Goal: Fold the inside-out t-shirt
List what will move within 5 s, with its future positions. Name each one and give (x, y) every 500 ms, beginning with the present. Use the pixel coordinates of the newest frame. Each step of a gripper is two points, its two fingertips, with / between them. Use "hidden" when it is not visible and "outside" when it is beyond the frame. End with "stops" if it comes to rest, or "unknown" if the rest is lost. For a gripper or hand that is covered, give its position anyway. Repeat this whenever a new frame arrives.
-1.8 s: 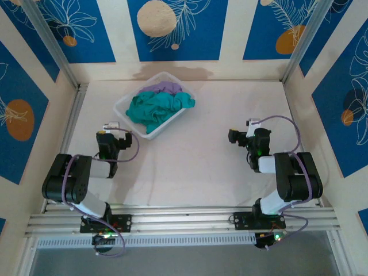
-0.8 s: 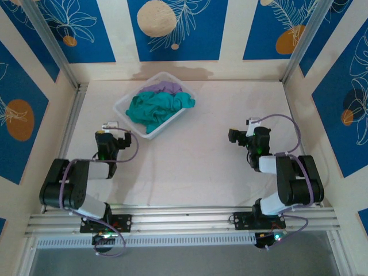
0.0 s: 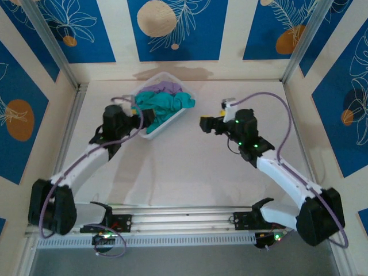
teal t-shirt: (158, 108) (158, 108) (158, 106) (179, 107) (196, 107) (218, 99) (233, 107) (225, 123) (224, 124) (221, 126) (212, 131)
white plastic basket: (155, 106) (155, 106) (155, 106) (155, 106) (155, 106) (155, 106) (154, 106) (138, 107) (106, 107) (88, 103) (88, 103)
purple garment: (162, 97) (162, 97) (162, 97) (162, 97) (162, 97) (162, 97) (162, 97) (145, 98) (109, 98) (91, 95) (91, 96)
robot's left gripper: (136, 111)/(152, 111) (148, 109)/(162, 112) (147, 90)/(147, 90) (208, 59)/(209, 60) (233, 79)/(233, 79) (174, 64)/(186, 66) (161, 110)/(176, 116) (163, 118)/(166, 120) (124, 111)/(126, 111) (111, 103)/(117, 105) (127, 96)/(141, 97)
robot's right gripper: (203, 116)/(221, 112) (198, 123)/(216, 118) (205, 128)/(224, 123) (223, 116)/(244, 114) (210, 116)/(227, 111) (228, 86)/(229, 86) (237, 84)/(238, 84) (230, 99)/(232, 99) (223, 103)/(225, 103) (214, 107)/(216, 107) (192, 110)/(201, 108)

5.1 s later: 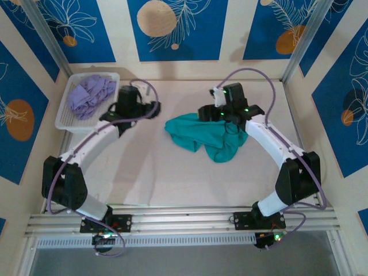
teal t-shirt: (210, 132) (210, 132) (211, 125) (211, 117) (200, 112) (186, 108) (195, 104) (211, 105) (210, 118) (211, 122) (212, 122)
robot's left gripper: (144, 103)/(158, 105) (202, 153)/(212, 160) (215, 152)/(219, 155) (197, 130)/(197, 130) (146, 57)/(147, 57) (125, 59)/(125, 59) (142, 61)/(142, 61) (133, 68)/(134, 68) (158, 96)/(158, 96) (154, 131)/(154, 131) (152, 130)/(152, 130)
robot's right gripper: (200, 113)/(211, 111) (241, 122)/(253, 127) (241, 121)/(243, 122) (245, 99)/(245, 99) (237, 58)/(238, 58) (245, 61)/(246, 61) (254, 64)/(255, 64) (299, 47)/(300, 47) (220, 33)/(220, 33) (193, 109)/(202, 107) (200, 168)/(211, 166)

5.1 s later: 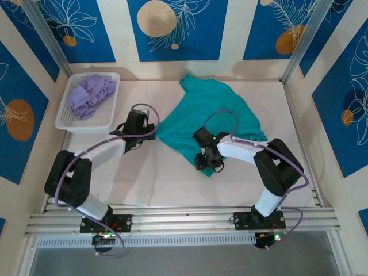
teal t-shirt: (212, 122) (210, 121) (209, 120) (211, 117) (209, 117) (193, 119) (185, 92) (179, 105) (183, 132) stops
robot's left gripper: (152, 130)/(152, 130) (143, 148)/(151, 147) (151, 146)/(161, 148) (154, 143)/(154, 143) (129, 96)/(129, 96) (129, 81)/(129, 81) (115, 45)/(115, 45) (133, 138)/(134, 138) (161, 150)/(171, 152) (186, 165)/(191, 174) (186, 169)/(188, 173)
robot's right gripper: (201, 167)/(210, 165) (219, 152)/(219, 152) (225, 147)/(225, 147) (226, 147)/(226, 147) (257, 89)/(258, 89) (249, 74)/(249, 74) (245, 37)/(246, 37) (228, 125)/(229, 125) (225, 141)/(231, 142) (227, 137)/(233, 138) (227, 137)/(233, 138)

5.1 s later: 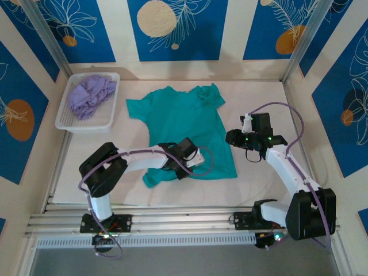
robot's left gripper: (186, 170)/(188, 172) (188, 167)/(190, 171) (191, 169)/(191, 169) (187, 161)/(187, 161) (186, 160)/(186, 160) (184, 159)/(187, 163) (191, 158)/(193, 160) (192, 138)/(192, 138) (190, 136)/(190, 136) (194, 130)/(194, 130) (219, 117)/(219, 117)
robot's right gripper: (227, 137)/(233, 138) (218, 149)/(223, 150) (216, 155)/(221, 155) (205, 159)/(211, 159) (194, 166)/(201, 164) (199, 157)/(199, 157) (202, 154)/(203, 154) (196, 169)/(204, 162) (180, 161)/(186, 155) (184, 142)/(192, 136) (184, 130)/(196, 125)

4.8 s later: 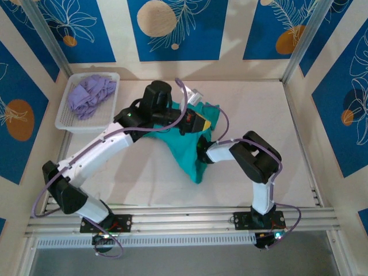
teal t-shirt: (186, 133) (184, 131) (185, 129) (182, 127) (182, 127) (184, 128) (184, 132) (184, 141) (184, 139) (185, 141) (186, 144)
robot's left gripper: (210, 125)/(210, 125) (226, 104)/(226, 104) (202, 89)/(202, 89) (136, 87)/(136, 87) (146, 97)/(146, 97) (151, 119)/(151, 119) (142, 138)/(147, 137) (172, 126)/(183, 129) (175, 120)/(175, 120) (154, 139)/(157, 138) (162, 135)/(173, 139)
robot's right gripper: (187, 132)/(197, 127) (182, 132)/(197, 127) (190, 132)/(190, 132) (189, 125)/(189, 125) (176, 110)/(177, 110) (175, 109)/(176, 109) (194, 102)/(194, 102) (192, 109)/(192, 109) (200, 110)/(200, 110) (208, 132)/(208, 132) (206, 154)/(207, 154)

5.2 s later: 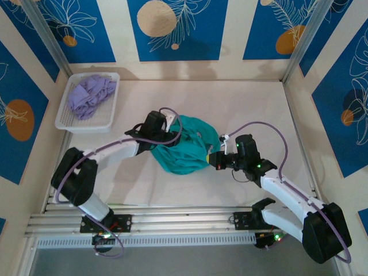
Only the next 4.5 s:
teal t-shirt: (186, 144) (185, 145) (184, 138) (213, 137) (215, 145) (211, 146) (210, 145) (210, 146) (210, 150) (209, 154)
robot's left gripper: (168, 132)/(178, 136) (179, 132)/(179, 132) (167, 97)/(167, 97) (183, 118)/(183, 118) (167, 139)/(176, 143) (182, 140)/(185, 142) (184, 139)/(184, 139) (173, 137)/(173, 137) (164, 137)/(173, 142) (183, 142)/(191, 151)
robot's right gripper: (207, 157)/(207, 157) (211, 159)/(211, 159) (228, 126)/(228, 126) (228, 84)/(228, 84) (196, 120)/(197, 120) (194, 120)/(195, 120) (196, 143)/(208, 138) (195, 143)/(196, 143) (194, 143)/(194, 142) (199, 144)/(199, 144)

